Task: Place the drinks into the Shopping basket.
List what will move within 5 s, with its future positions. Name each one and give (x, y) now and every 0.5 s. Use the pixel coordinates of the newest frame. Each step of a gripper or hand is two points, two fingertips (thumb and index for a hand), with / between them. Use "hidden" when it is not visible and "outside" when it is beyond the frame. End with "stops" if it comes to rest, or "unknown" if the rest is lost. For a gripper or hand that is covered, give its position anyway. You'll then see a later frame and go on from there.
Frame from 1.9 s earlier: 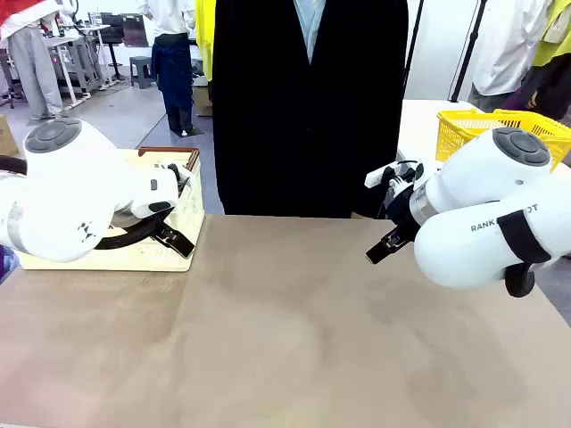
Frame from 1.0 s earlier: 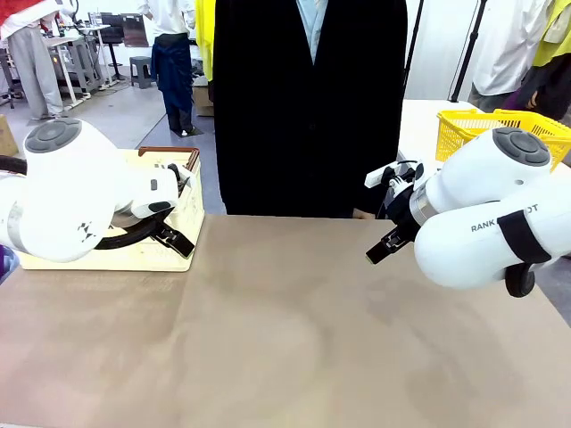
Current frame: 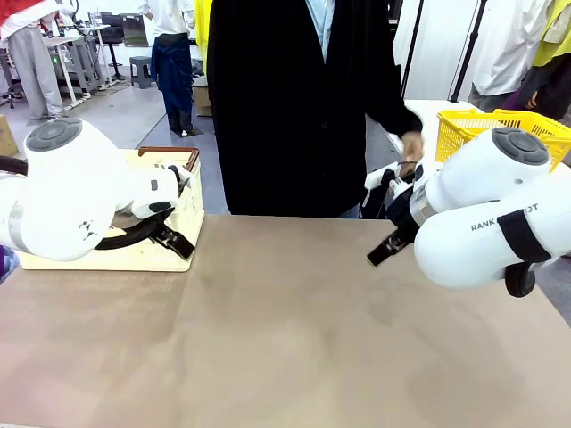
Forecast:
blue drink can: hidden hidden (498, 118) (453, 147) (349, 183) (392, 237) (434, 291) (442, 301) stops
hand on the left: outside outside outside (327, 178)/(331, 188) (326, 170)/(334, 188) (298, 189)/(297, 202) (269, 207)/(261, 215) (255, 212)/(246, 218) (245, 213)/(236, 218) (236, 213)/(227, 218) (226, 215)/(219, 220)
hand on the right: (402, 165)/(406, 176) (499, 135)/(512, 124) (507, 117)/(533, 98) (454, 130)/(478, 132) (346, 168)/(359, 182) (383, 226)/(403, 243) (419, 284)/(447, 303) (422, 294)/(459, 316) (416, 293)/(464, 317) (404, 266)/(452, 284) (364, 201)/(387, 203)
robot's left gripper: (188, 260)/(159, 241) (194, 265)/(174, 268) (4, 140)/(4, 177) outside outside stops
robot's right gripper: (401, 244)/(373, 263) (406, 259)/(382, 258) (550, 181)/(563, 142) outside outside outside outside outside outside outside outside

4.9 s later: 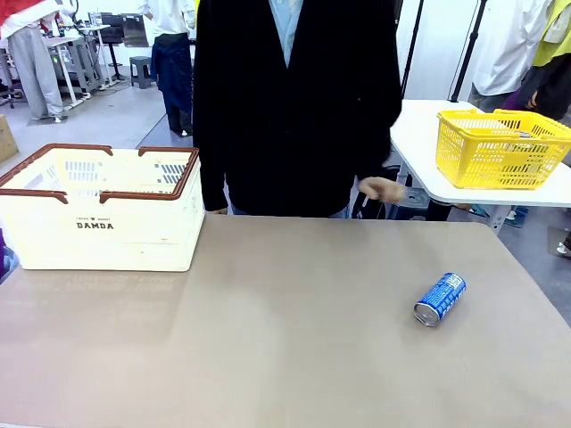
green drink can: hidden hidden hidden hidden hidden hidden hidden (454, 98) (362, 107) (289, 113) (297, 112)
hand on the left: (226, 215)/(219, 220) outside outside outside outside outside outside outside outside (281, 106)/(301, 123) (290, 107)/(299, 125)
hand on the right: (373, 197)/(400, 198) (327, 217)/(335, 222) (370, 183)/(379, 189) (414, 150)/(423, 155) (452, 120)/(462, 125) (466, 106)/(480, 106) (480, 92)/(498, 88) (455, 89)/(468, 81) (369, 103)/(368, 93) (299, 108)/(289, 102) (302, 99)/(299, 118)
robot's right gripper: outside outside (567, 208)/(557, 177) (466, 233)/(437, 220) (478, 258)/(443, 251) (512, 273)/(465, 272) (509, 278)/(465, 279) (498, 273)/(486, 298) (477, 240)/(495, 275) (459, 244)/(483, 280) (442, 273)/(469, 305)

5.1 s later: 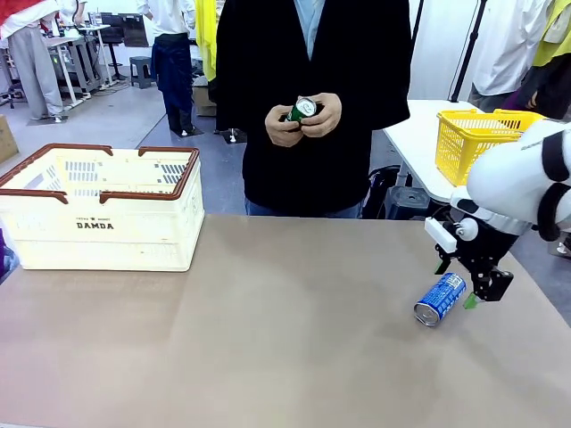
blue drink can: (440, 300) (440, 300) (440, 300) (439, 300) (439, 300) (428, 268) (418, 254) (401, 250) (398, 239) (395, 242) (393, 244)
green drink can: (299, 112) (299, 105) (304, 121) (294, 139) (253, 223) (228, 297) (219, 322) stops
hand on the left: (292, 108)/(299, 125) (292, 102)/(297, 120) (295, 117)/(297, 132) (289, 130)/(287, 147) (262, 213)/(240, 233) (240, 288)/(215, 311) (236, 316)/(205, 345) (239, 318)/(203, 348) (240, 318)/(203, 348) (240, 266)/(218, 284) (241, 214)/(232, 219)
hand on the right: (303, 98)/(302, 121) (308, 92)/(294, 111) (299, 107)/(303, 130) (321, 174)/(324, 188) (354, 211)/(361, 218) (357, 217)/(365, 221) (355, 217)/(363, 220) (354, 217)/(363, 220) (353, 217)/(362, 220) (347, 218)/(356, 222) (340, 218)/(349, 224)
robot's right gripper: (441, 274)/(467, 305) (432, 284)/(461, 312) (431, 287)/(461, 315) (433, 296)/(451, 313) (435, 297)/(451, 313) (426, 261)/(428, 274) (420, 256)/(417, 267) (353, 265)/(340, 266) (404, 249)/(389, 243) (442, 239)/(427, 229) (391, 255)/(374, 249)

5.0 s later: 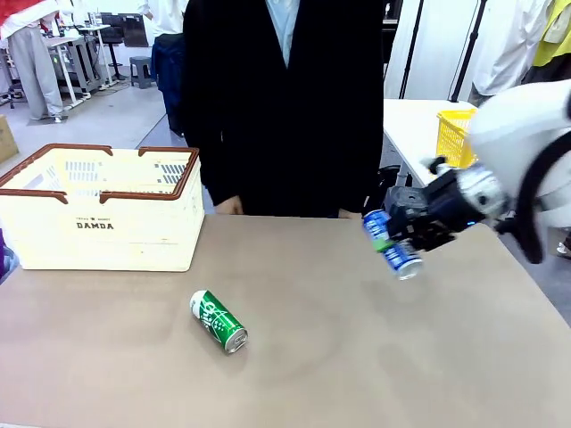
blue drink can: (393, 244) (323, 259) (310, 282) (305, 286) (299, 289) stops
hand on the left: (241, 214)/(232, 219) outside outside outside outside outside (267, 213)/(259, 218) (276, 215)/(267, 219) (278, 215)/(270, 219) (274, 214)/(266, 218) (271, 214)/(264, 218)
hand on the right: (340, 218)/(349, 224) outside outside outside outside outside (372, 216)/(380, 220) (378, 217)/(386, 221) (383, 218)/(391, 223) (383, 220)/(391, 224) (378, 220)/(386, 225)
robot's left gripper: outside outside outside outside outside outside outside outside outside outside (66, 148)/(16, 169)
robot's right gripper: (391, 255)/(374, 249) (318, 269)/(298, 264) (314, 287)/(293, 283) (312, 294)/(290, 292) (312, 295)/(284, 292) (315, 289)/(280, 286) (354, 231)/(327, 214) (501, 217)/(523, 184) (526, 244)/(552, 213) (529, 237)/(558, 206) (528, 237)/(557, 207)

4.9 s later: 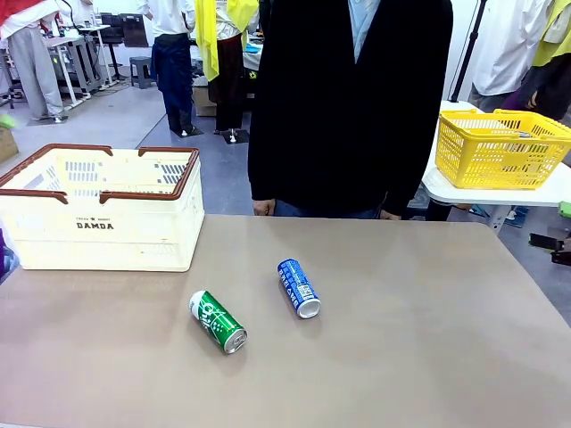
blue drink can: (299, 289) (299, 289) (299, 289) (299, 289) (299, 289) (299, 289) (299, 289) (299, 289) (299, 289) (297, 278) (259, 214)
hand on the right: (381, 219)/(389, 225) (367, 221)/(375, 226) (357, 220)/(365, 226) (358, 221)/(366, 226) outside outside outside outside outside outside outside
robot's left gripper: (14, 127)/outside (248, 240)/(191, 243) (273, 253)/(217, 253) (292, 271)/(241, 271) (327, 272)/(284, 275) (331, 274)/(289, 278) (324, 266)/(285, 279) (318, 288)/(280, 298) (313, 293)/(282, 300) (310, 294)/(287, 299) (293, 224)/(268, 229)

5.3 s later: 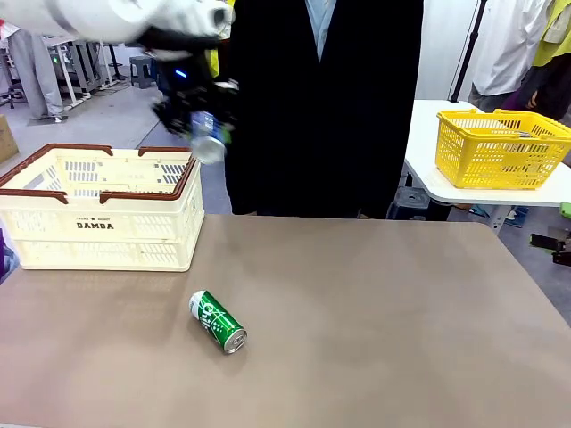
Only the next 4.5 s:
blue drink can: (203, 132) (113, 120) (128, 129) (137, 160) (140, 183) (141, 209) (148, 224) (153, 228) stops
hand on the right: outside outside outside outside outside outside outside outside (412, 148)/(410, 161) (508, 133)/(518, 135)
robot's left gripper: (227, 142)/(199, 147) (122, 128)/(96, 135) (144, 134)/(117, 140) (153, 164)/(132, 162) (153, 194)/(132, 192) (152, 214)/(132, 213) (154, 217)/(128, 216) (151, 178)/(115, 180) (97, 100)/(71, 129) outside

